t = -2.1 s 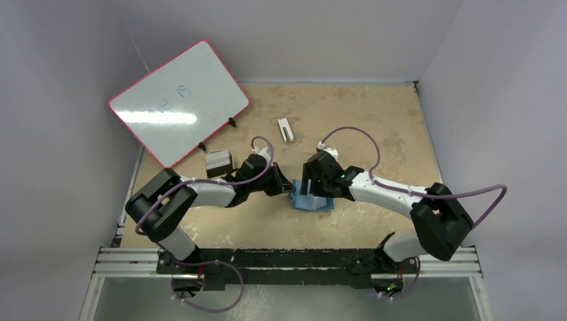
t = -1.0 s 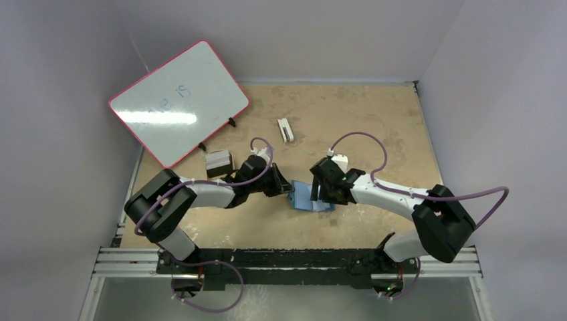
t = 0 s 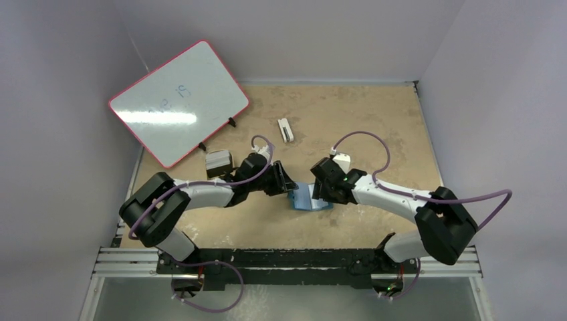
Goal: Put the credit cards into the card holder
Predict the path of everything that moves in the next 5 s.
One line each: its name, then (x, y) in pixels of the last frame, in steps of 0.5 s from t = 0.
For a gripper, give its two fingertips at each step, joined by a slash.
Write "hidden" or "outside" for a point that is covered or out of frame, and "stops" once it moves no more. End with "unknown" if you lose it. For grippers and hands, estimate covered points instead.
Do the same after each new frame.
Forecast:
robot's left gripper: (292, 189)/(297, 187) (297, 189)/(297, 189) (294, 185)/(295, 185) (296, 185)/(298, 185) (278, 186)/(288, 183) (235, 155)/(252, 153) (219, 151)/(235, 165) (211, 147)/(224, 162) (211, 152)/(225, 169) (212, 155)/(222, 169) (215, 152)/(221, 161)
robot's right gripper: (318, 194)/(335, 197) (319, 196)/(336, 199) (312, 184)/(327, 187) (301, 188)/(314, 190) (298, 189)/(315, 191) (295, 192)/(311, 192) stops

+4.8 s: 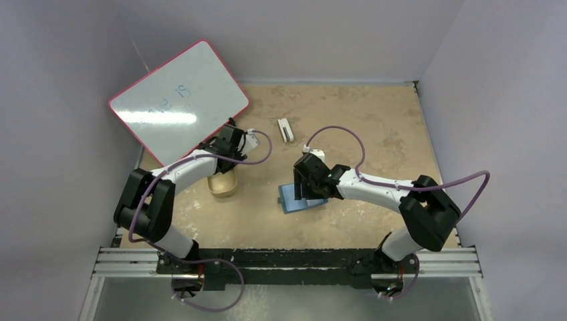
black credit card: hidden hidden hidden (243, 137) (279, 175) (297, 186) (299, 195) stops
robot's left gripper: (214, 152)/(222, 163) (217, 156)/(219, 159) (220, 154)/(220, 154) (240, 138)/(240, 138) (285, 173)/(285, 173) (296, 183)/(296, 182) (298, 192)/(298, 192) (302, 190)/(302, 190) (300, 192)/(300, 192) (303, 191)/(304, 190) (302, 189)/(304, 187)
robot's right gripper: (297, 195)/(313, 194) (297, 195)/(313, 194) (297, 197)/(313, 196) (295, 193)/(310, 191) (311, 183)/(317, 183) (316, 193)/(320, 194) stops

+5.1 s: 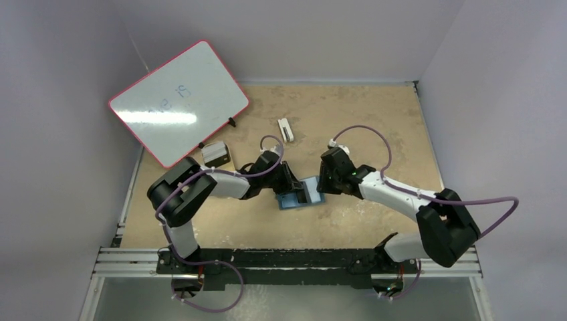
blue card holder: (300, 192) (297, 191) (287, 185) stops
black credit card: (301, 192) (298, 190) (290, 185) (289, 185) (289, 185) (287, 185) (284, 186) (283, 187) (284, 187) (288, 186) (294, 185)
robot's left gripper: (299, 188)/(302, 187) (297, 185)/(300, 183) (288, 180)/(293, 179) (288, 181)/(293, 180) (288, 181)/(294, 180) (288, 180)/(294, 180) (282, 180)/(289, 180) (276, 182)/(280, 181) (279, 181)/(280, 181) (281, 180)/(282, 179) (290, 179)/(291, 179)
robot's right gripper: (318, 188)/(325, 188) (316, 192)/(320, 192) (313, 191)/(316, 191) (308, 186)/(317, 187) (301, 181)/(312, 184) (301, 186)/(303, 186) stops

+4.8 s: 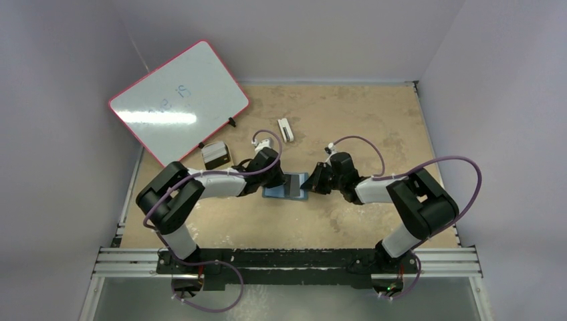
blue card holder: (285, 185) (287, 184) (291, 187) (292, 189) stops
black credit card: (292, 185) (298, 185) (301, 188) (303, 189) (306, 187) stops
robot's left gripper: (286, 180)/(287, 180) (292, 180)/(293, 180) (295, 183)/(300, 182) (295, 183)/(300, 183) (298, 182)/(303, 181) (294, 179)/(302, 177) (254, 148)/(272, 152) (208, 149)/(224, 160) (207, 153)/(221, 165) (209, 147)/(219, 156) (213, 149)/(217, 153)
robot's right gripper: (302, 186)/(302, 187) (302, 186)/(304, 187) (311, 188)/(317, 189) (314, 189)/(315, 189) (314, 184)/(315, 184) (319, 181)/(327, 182) (322, 171)/(330, 172) (322, 168)/(331, 169) stops

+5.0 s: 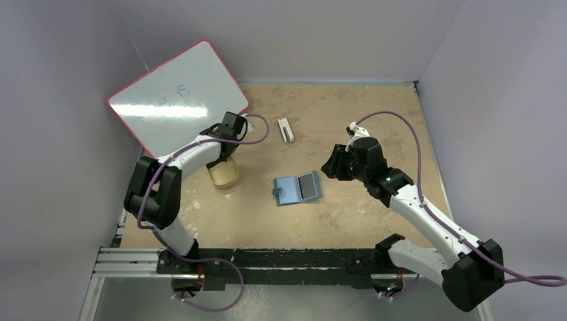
black credit card: hidden hidden hidden (256, 153) (285, 159) (290, 168) (294, 170) (298, 175) (302, 181) (305, 185) (304, 187)
robot's left gripper: (213, 149)/(217, 153) (215, 152)/(217, 154) (218, 151)/(218, 151) (257, 154)/(257, 154) (280, 158)/(280, 158) (285, 167)/(285, 166) (274, 171)/(281, 170) (273, 187)/(279, 187) (271, 188)/(277, 188) (271, 191)/(274, 191) (273, 192)/(277, 192)
robot's right gripper: (323, 167)/(331, 168) (323, 167)/(331, 167) (316, 161)/(326, 161) (306, 150)/(312, 147) (296, 156)/(300, 153) (295, 161)/(295, 161) (298, 164)/(298, 164) (303, 171)/(303, 171) (309, 174)/(309, 174) (307, 179)/(307, 179) (306, 181)/(306, 181)

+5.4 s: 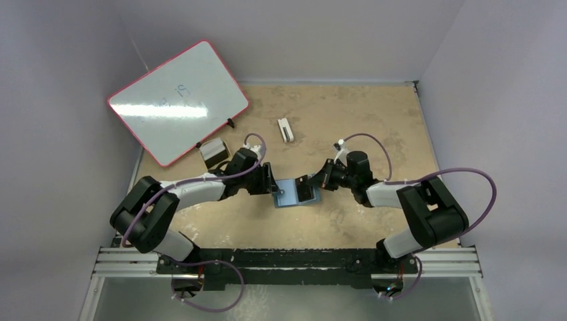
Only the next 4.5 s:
black credit card: (304, 188) (304, 190) (304, 191) (304, 188) (304, 180) (304, 172) (304, 174) (303, 176) stops
robot's left gripper: (271, 191)/(279, 190) (273, 193)/(280, 192) (274, 194)/(282, 193) (276, 196)/(283, 194) (276, 174)/(285, 172) (293, 163)/(299, 161) (296, 164)/(297, 164) (295, 164)/(296, 164) (295, 169)/(296, 169) (295, 169)/(299, 170)
robot's right gripper: (307, 182)/(307, 182) (305, 183)/(305, 183) (305, 185)/(305, 185) (307, 185)/(307, 185) (311, 174)/(311, 174) (310, 166)/(310, 166) (309, 168)/(309, 168) (309, 170)/(309, 170) (308, 176)/(308, 176) (310, 178)/(310, 178)

